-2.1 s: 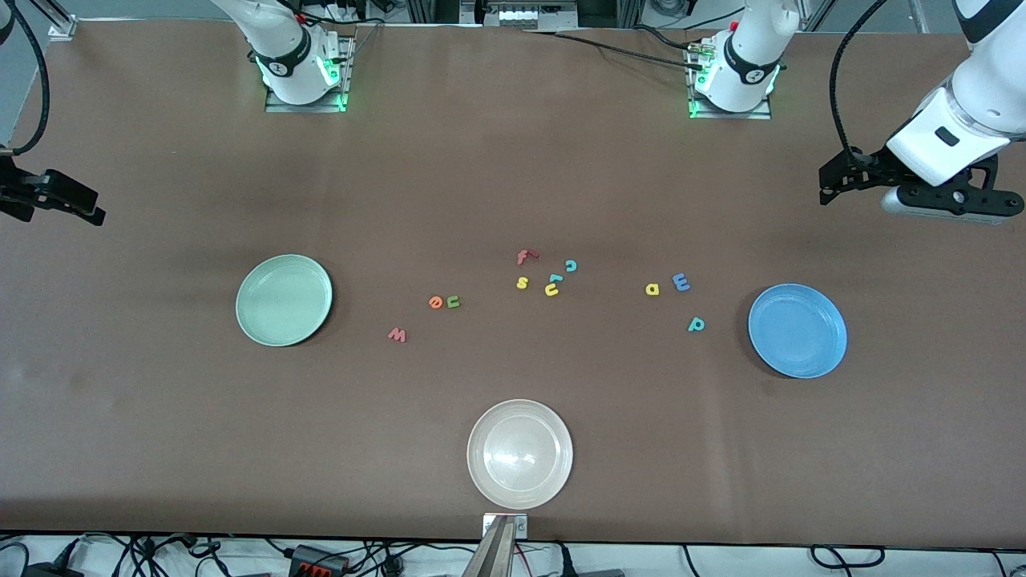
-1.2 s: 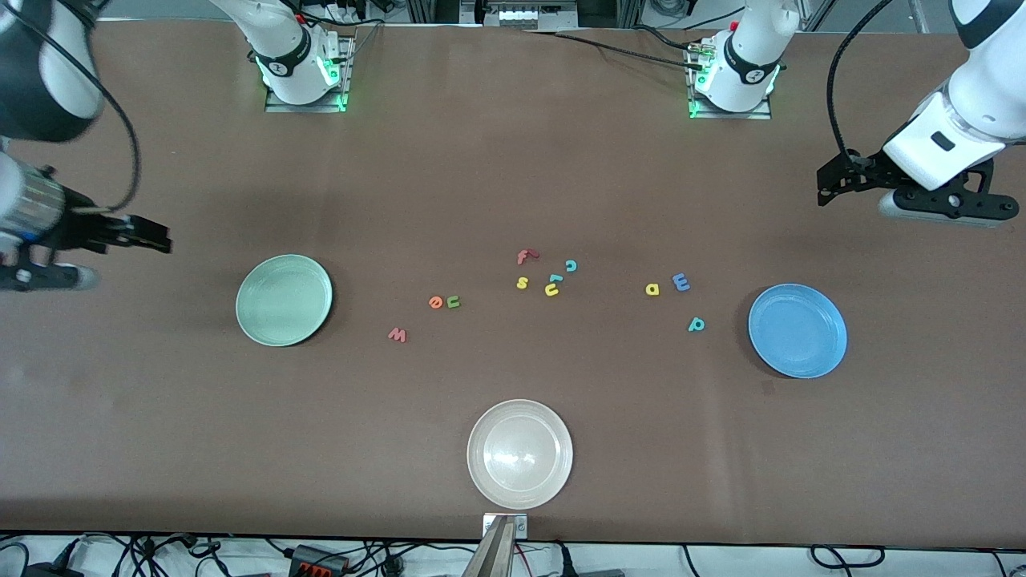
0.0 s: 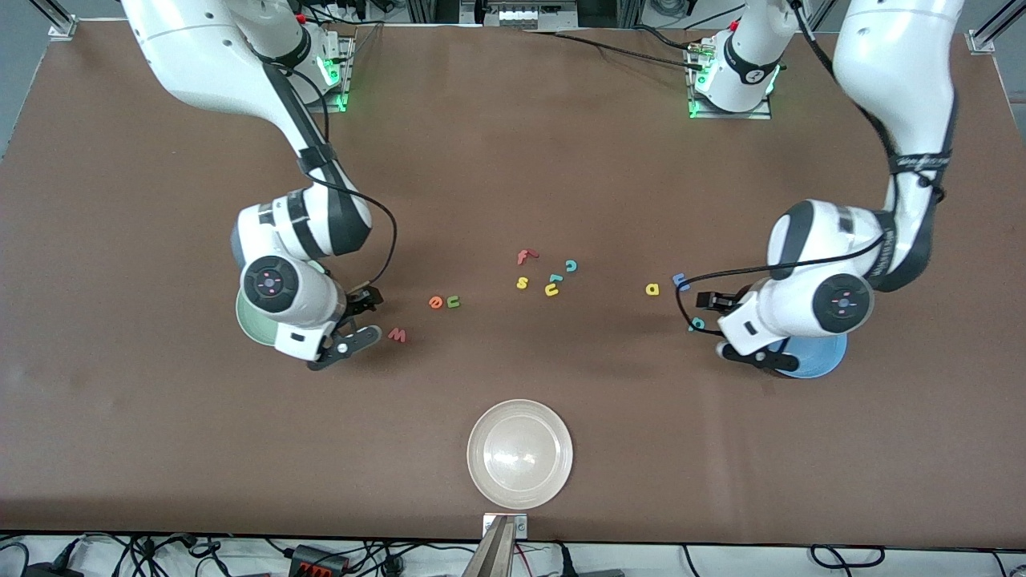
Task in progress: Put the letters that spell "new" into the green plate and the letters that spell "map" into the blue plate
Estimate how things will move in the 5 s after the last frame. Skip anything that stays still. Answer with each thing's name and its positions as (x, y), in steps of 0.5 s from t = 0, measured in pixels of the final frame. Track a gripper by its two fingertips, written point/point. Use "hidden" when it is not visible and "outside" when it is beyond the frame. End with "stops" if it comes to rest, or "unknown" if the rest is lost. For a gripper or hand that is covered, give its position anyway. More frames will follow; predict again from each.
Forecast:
teal letter p: (696, 324) hidden hidden hidden hidden hidden hidden (776, 330) stops
robot's left gripper: (705, 304)/(750, 312) (678, 311)/(716, 330) (686, 318)/(703, 327) (694, 321)/(706, 327) (763, 323)/(777, 328) (774, 321)/(792, 327) (728, 305)/(773, 312) (676, 287)/(716, 283) (672, 281)/(700, 277) (681, 282)/(692, 280) (740, 295)/(752, 295)
robot's right gripper: (328, 328)/(369, 307) (364, 334)/(391, 308) (380, 331)/(393, 310) (388, 337)/(399, 315) (390, 343)/(400, 320) (392, 347)/(402, 326) (393, 347)/(402, 328) (365, 340)/(370, 329) (245, 308)/(253, 298) (283, 305)/(290, 295) (282, 314)/(298, 294)

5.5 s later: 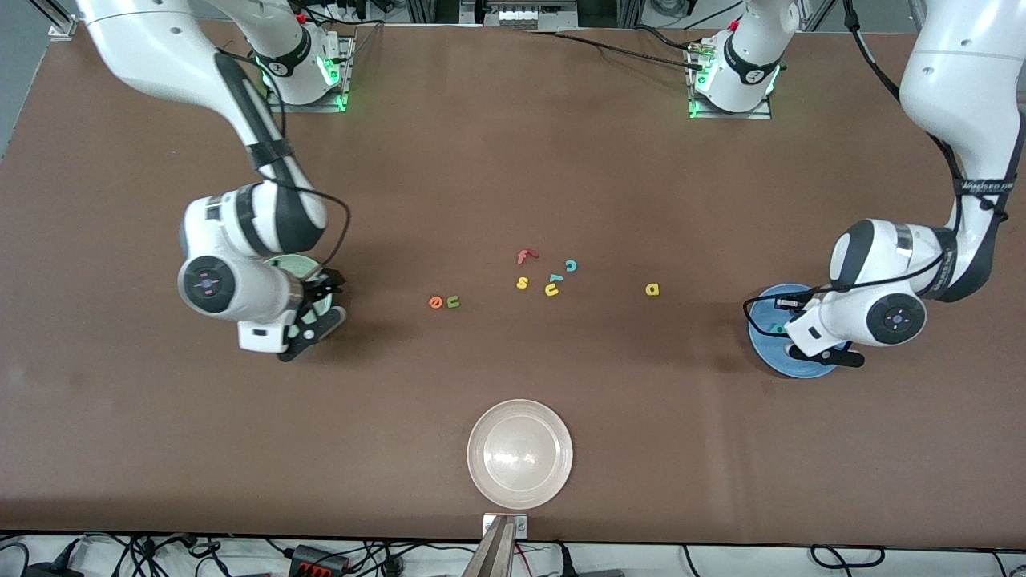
orange letter e: (436, 301) (436, 301) (436, 301) hidden hidden hidden hidden hidden hidden hidden (316, 288)
yellow letter a: (652, 288) (652, 288) (652, 288) hidden hidden hidden hidden hidden hidden (792, 332) (794, 332)
robot's left gripper: (788, 302)/(800, 304) (782, 307)/(805, 310) (726, 307)/(771, 315) (642, 289)/(684, 292) (633, 286)/(671, 289) (646, 287)/(662, 288) (648, 288)/(660, 289) (712, 305)/(725, 305) (790, 317)/(804, 320) (788, 323)/(822, 329) (785, 330)/(834, 341)
robot's right gripper: (299, 318)/(335, 290) (370, 310)/(401, 290) (417, 308)/(442, 290) (418, 310)/(439, 294) (418, 310)/(436, 295) (423, 309)/(440, 295) (426, 309)/(436, 300) (411, 311)/(421, 303) (304, 305)/(317, 300) (304, 290)/(315, 286) (294, 299)/(331, 285)

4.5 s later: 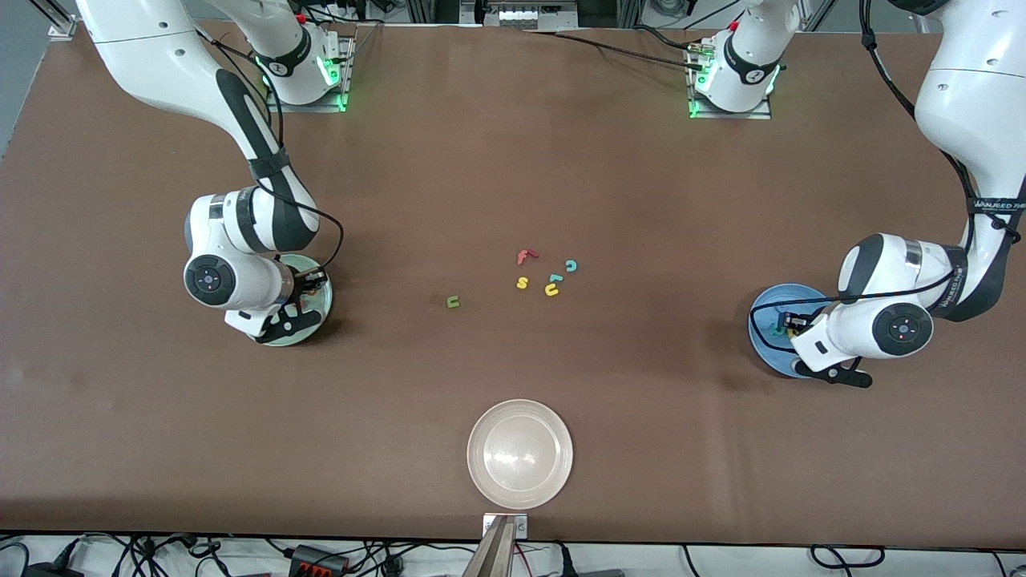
robot's left gripper: (788, 323)/(821, 329) (785, 330)/(834, 341) (793, 306)/(849, 318) (820, 262)/(882, 272) (836, 259)/(896, 266) (854, 223)/(915, 227) (836, 219)/(896, 225) (842, 221)/(903, 228) (845, 225)/(908, 233) (839, 221)/(902, 230) (836, 219)/(901, 229)
robot's right gripper: (304, 290)/(315, 286) (294, 299)/(330, 285) (371, 301)/(400, 288) (423, 291)/(450, 286) (433, 293)/(460, 293) (435, 300)/(462, 300) (439, 305)/(466, 305) (442, 305)/(464, 306) (445, 305)/(461, 306) (430, 312)/(443, 313) (314, 310)/(327, 310)

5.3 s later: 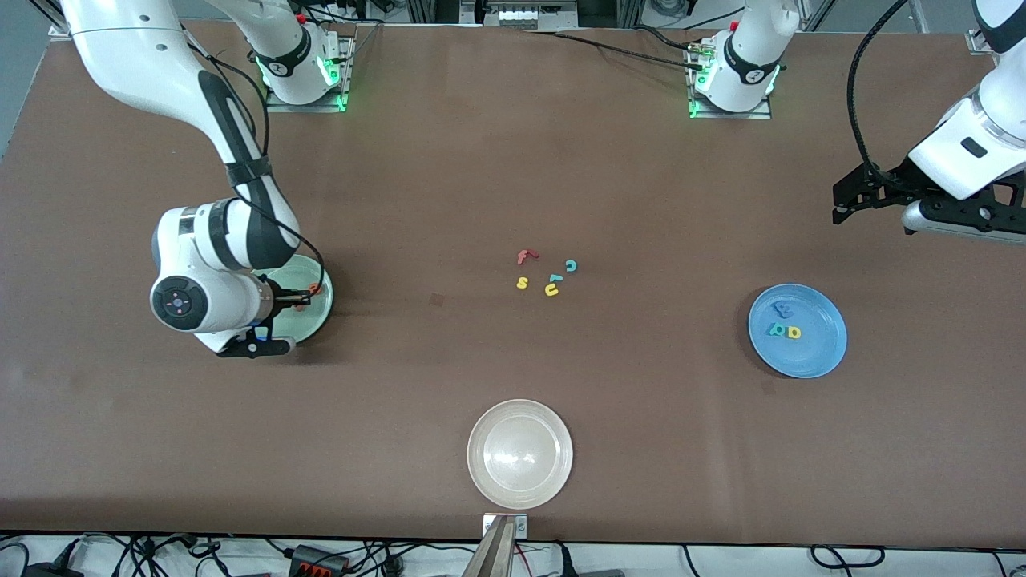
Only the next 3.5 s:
robot's right gripper: (283, 299)/(297, 298) (259, 303)/(271, 302) (234, 301)/(270, 299) (126, 277)/(179, 279) (30, 235)/(90, 247) outside/(56, 222) (7, 206)/(73, 212) (13, 194)/(78, 200)

